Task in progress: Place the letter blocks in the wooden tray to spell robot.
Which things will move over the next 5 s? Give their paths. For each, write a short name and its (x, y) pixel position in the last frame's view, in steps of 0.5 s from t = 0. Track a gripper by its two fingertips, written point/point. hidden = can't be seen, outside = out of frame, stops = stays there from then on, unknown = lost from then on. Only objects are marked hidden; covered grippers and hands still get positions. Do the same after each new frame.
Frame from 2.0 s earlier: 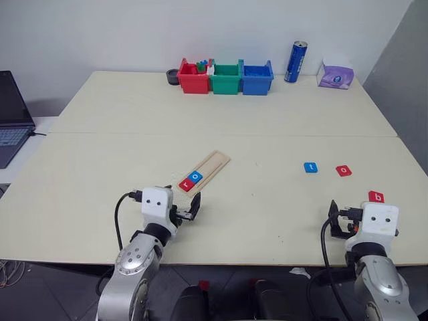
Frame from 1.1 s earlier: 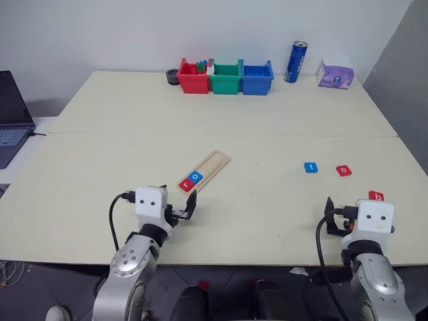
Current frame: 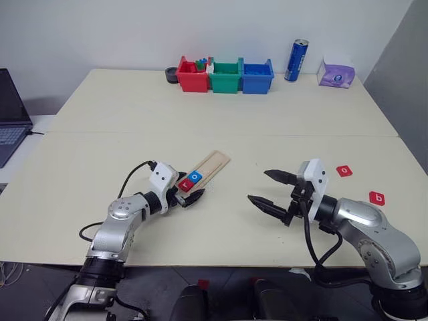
wooden tray: (203, 174) (203, 174) (209, 175) (218, 191) (228, 216) (232, 212) stops
red letter r block: (187, 185) (187, 185) (190, 185) (196, 195) (205, 210) stops
blue letter o block: (195, 177) (195, 177) (200, 178) (208, 191) (219, 212) (221, 209) stops
left gripper: (187, 173)/(205, 189) (189, 170)/(208, 186) (195, 172)/(210, 188) (206, 183)/(213, 204) (219, 201)/(216, 228) (221, 198)/(220, 224) (224, 194)/(224, 221) (237, 180)/(239, 210) (251, 166)/(255, 199) (273, 166)/(282, 197) (282, 167)/(294, 197)
right gripper: (247, 196)/(263, 172) (247, 196)/(263, 173) (247, 196)/(264, 173) (254, 212)/(268, 184) (266, 234)/(274, 200) (266, 228)/(273, 195) (268, 224)/(277, 192) (290, 205)/(310, 183) (312, 186)/(344, 174) (350, 192)/(386, 190) (369, 195)/(403, 196)

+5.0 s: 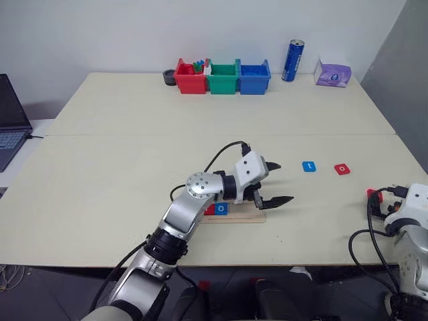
red letter b block: (376, 197) (376, 197) (372, 195) (346, 203) (301, 203) (291, 205) stops
left gripper: (282, 167)/(294, 197) (275, 167)/(287, 196) (275, 163)/(287, 193) (263, 173)/(270, 205) (238, 190)/(240, 223) (235, 192)/(236, 226) (237, 192)/(239, 226) (240, 193)/(240, 227) (242, 193)/(242, 228) (242, 194)/(243, 229) (240, 196)/(240, 231)
right gripper: (369, 195)/(403, 196) (360, 191)/(393, 193) (364, 193)/(381, 193) (338, 203)/(354, 202) (293, 203)/(309, 202) (283, 205)/(299, 204) (278, 209)/(303, 201) (284, 215)/(299, 198) (290, 221)/(294, 195) (288, 218)/(289, 195) (287, 214)/(289, 198)

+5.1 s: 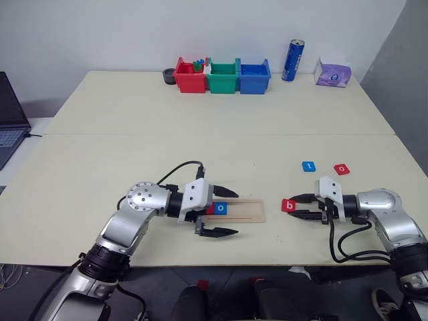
red letter b block: (288, 205) (264, 206) (243, 207) (236, 204) (238, 205) stops
left gripper: (239, 197)/(239, 231) (215, 190)/(215, 224) (203, 191)/(204, 225) (207, 190)/(208, 223) (206, 189)/(207, 222) (206, 189)/(207, 222) (207, 189)/(207, 223) (234, 176)/(241, 206) (269, 159)/(282, 187) (281, 158)/(295, 187) (284, 159)/(298, 189)
right gripper: (288, 213)/(289, 199) (263, 213)/(265, 199) (242, 214)/(244, 200) (235, 211)/(237, 197) (237, 213)/(239, 198) (237, 214)/(238, 199) (237, 221)/(238, 195) (277, 196)/(290, 176) (328, 167)/(354, 158) (336, 164)/(365, 155) (326, 171)/(354, 160)

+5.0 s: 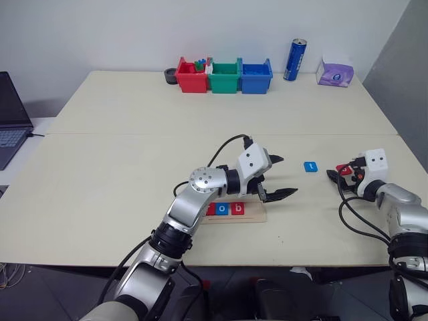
red letter o block: (343, 171) (342, 170) (328, 187) (292, 201) (288, 202) (288, 202) (288, 202) (280, 201) (258, 195) (255, 205) (252, 207)
left gripper: (284, 159)/(298, 189) (282, 160)/(296, 190) (267, 171)/(276, 204) (246, 191)/(250, 224) (244, 191)/(248, 223) (245, 188)/(249, 221) (246, 186)/(250, 219) (238, 187)/(241, 219) (211, 187)/(213, 218) (219, 187)/(221, 219) (221, 187)/(223, 219)
right gripper: (326, 171)/(354, 160) (332, 170)/(350, 166) (320, 187)/(336, 183) (280, 201)/(303, 194) (275, 205)/(298, 193) (278, 209)/(293, 193) (280, 213)/(289, 194) (278, 207)/(282, 194) (256, 202)/(259, 188) (253, 212)/(255, 198) (251, 214)/(252, 200)

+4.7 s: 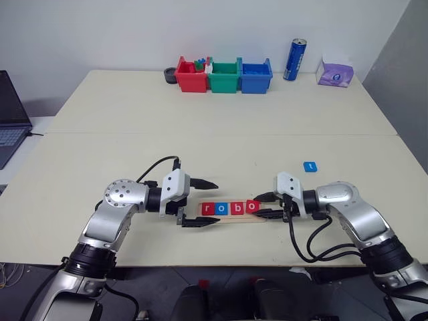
red letter o block: (253, 207) (251, 207) (251, 208) (251, 208) (251, 208) (249, 208) (245, 208) stops
left gripper: (219, 187)/(221, 219) (222, 187)/(224, 219) (222, 185)/(224, 217) (223, 185)/(225, 217) (223, 185)/(225, 217) (223, 186)/(225, 217) (223, 186)/(225, 218) (231, 176)/(236, 208) (245, 161)/(256, 190) (246, 157)/(259, 184) (246, 159)/(258, 187)
right gripper: (251, 213)/(253, 199) (250, 214)/(251, 200) (250, 219)/(251, 194) (257, 207)/(258, 198) (258, 205)/(259, 202) (256, 210)/(257, 207) (250, 208)/(251, 205) (269, 188)/(270, 185) (306, 169)/(313, 166) (304, 167)/(325, 164) (298, 170)/(322, 168)

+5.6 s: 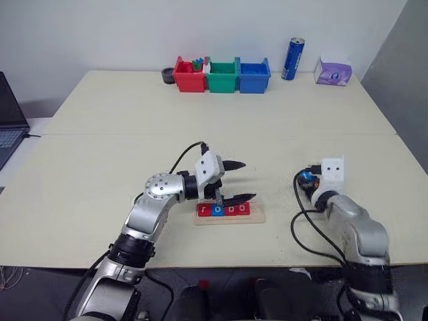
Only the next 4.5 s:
blue letter t block: (306, 176) (297, 190) (290, 201) (286, 208) (286, 208) (286, 208) (283, 207) (270, 203) (261, 207) (260, 209)
left gripper: (246, 165)/(257, 194) (247, 168)/(256, 199) (248, 171)/(256, 202) (250, 172)/(257, 204) (249, 173)/(256, 205) (248, 173)/(255, 205) (247, 174)/(254, 206) (230, 178)/(233, 211) (225, 182)/(227, 215) (228, 183)/(230, 216)
right gripper: (299, 177)/(314, 175) (290, 187)/(307, 179) (283, 194)/(302, 179) (281, 226)/(292, 199) (278, 214)/(285, 187) (279, 221)/(284, 195) (282, 214)/(285, 201) (270, 210)/(272, 196) (261, 214)/(263, 200) (260, 215)/(261, 201)

